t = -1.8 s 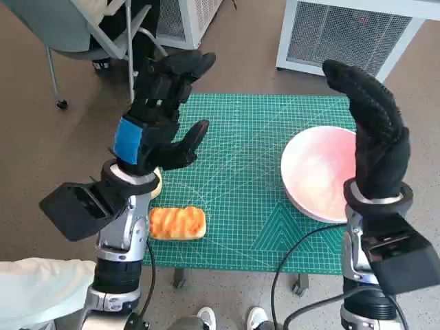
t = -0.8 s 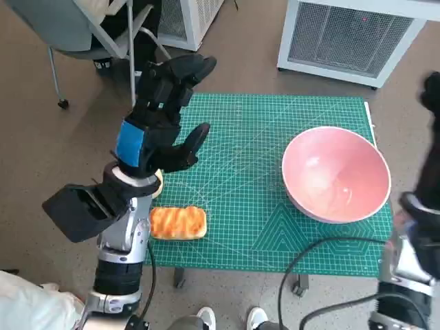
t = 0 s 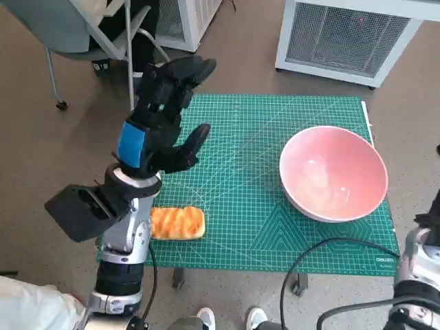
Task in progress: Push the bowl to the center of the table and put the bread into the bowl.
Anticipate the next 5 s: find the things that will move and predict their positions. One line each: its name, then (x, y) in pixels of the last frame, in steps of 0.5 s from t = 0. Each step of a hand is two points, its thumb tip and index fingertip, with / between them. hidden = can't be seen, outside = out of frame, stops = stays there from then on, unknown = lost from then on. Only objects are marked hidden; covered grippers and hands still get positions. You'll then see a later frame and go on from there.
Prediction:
pink bowl: (335, 175) (335, 175) (322, 170) (309, 165) (294, 161) (276, 160) (267, 159) stops
left robot hand: (208, 126)/(214, 63) (203, 124)/(209, 61) (197, 127)/(201, 63) (190, 129)/(194, 65) (183, 131)/(186, 67) (176, 131)/(176, 69) (168, 132)/(171, 69) (137, 141)/(161, 76) (122, 155)/(147, 100) (114, 176)/(140, 129) (134, 216)/(163, 170)
right robot hand: (439, 162)/(439, 146) (439, 155)/(428, 147) (418, 148)/(400, 141) (395, 140)/(373, 134) (373, 131)/(347, 127) (354, 119)/(328, 118) (351, 105)/(323, 103) (379, 69)/(342, 57) (388, 103)/(325, 61) (394, 134)/(311, 67) (391, 147)/(308, 81)

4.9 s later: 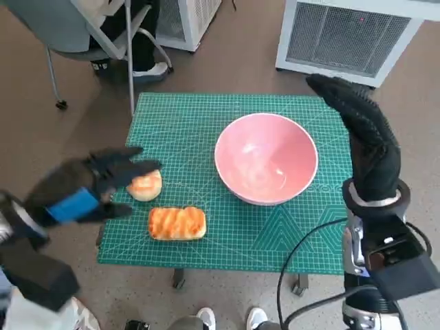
rectangular bread loaf: (177, 223) (177, 223) (177, 223) (177, 223) (177, 223) (177, 223) (172, 225) (167, 173) (218, 127) (255, 126) (266, 147)
left robot hand: (131, 210)/(159, 165) (145, 234)/(174, 186) (162, 243)/(186, 194) (179, 243)/(199, 196) (191, 245)/(207, 200) (192, 240)/(208, 200) (185, 242)/(203, 210) (179, 195)/(197, 153) (225, 150)/(252, 108) (258, 149)/(291, 113) (267, 165)/(301, 135)
right robot hand: (392, 146)/(309, 80) (388, 150)/(306, 84) (384, 153)/(303, 87) (384, 153)/(303, 90) (384, 155)/(303, 90) (384, 155)/(303, 90) (383, 155)/(302, 91) (383, 155)/(302, 91) (384, 156)/(305, 91) (389, 157)/(310, 91) (396, 159)/(317, 90)

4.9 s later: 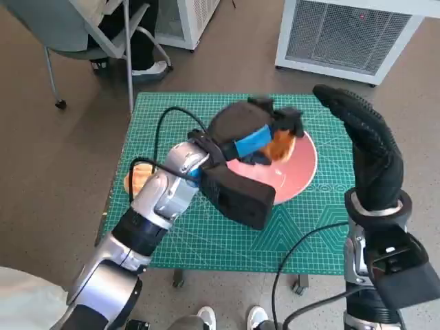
rectangular bread loaf: (267, 142) (265, 169) (269, 163) (264, 173) (268, 171) (273, 163) stops
round bread bun: (144, 182) (144, 182) (144, 182) (144, 182) (144, 182) (144, 182) (144, 182) (143, 176) (141, 168) (150, 158) (196, 137)
left robot hand: (270, 162)/(301, 133) (253, 175)/(300, 144) (232, 160)/(276, 107) (165, 157)/(194, 97) (132, 174)/(154, 115) (139, 191)/(161, 139) (144, 198)/(166, 154) (143, 195)/(165, 154) (141, 189)/(162, 151) (149, 180)/(170, 145) (195, 158)/(220, 124)

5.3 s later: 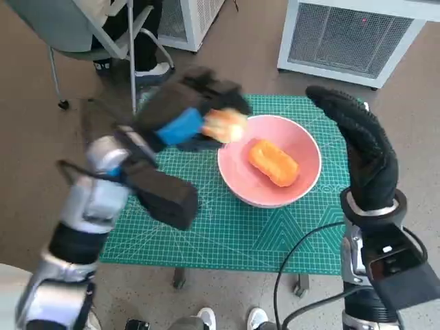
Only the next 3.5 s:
round bread bun: (224, 124) (253, 148) (250, 173) (254, 177) stops
left robot hand: (222, 144)/(250, 111) (247, 167)/(280, 139) (251, 173)/(294, 133) (259, 156)/(293, 92) (254, 131)/(257, 57) (247, 124)/(243, 50) (240, 122)/(236, 51) (234, 121)/(230, 51)
right robot hand: (390, 157)/(309, 91) (395, 157)/(312, 91) (403, 161)/(321, 92) (428, 163)/(347, 83) (439, 137)/(365, 51) (439, 126)/(363, 38) (439, 121)/(357, 30) (439, 117)/(352, 24)

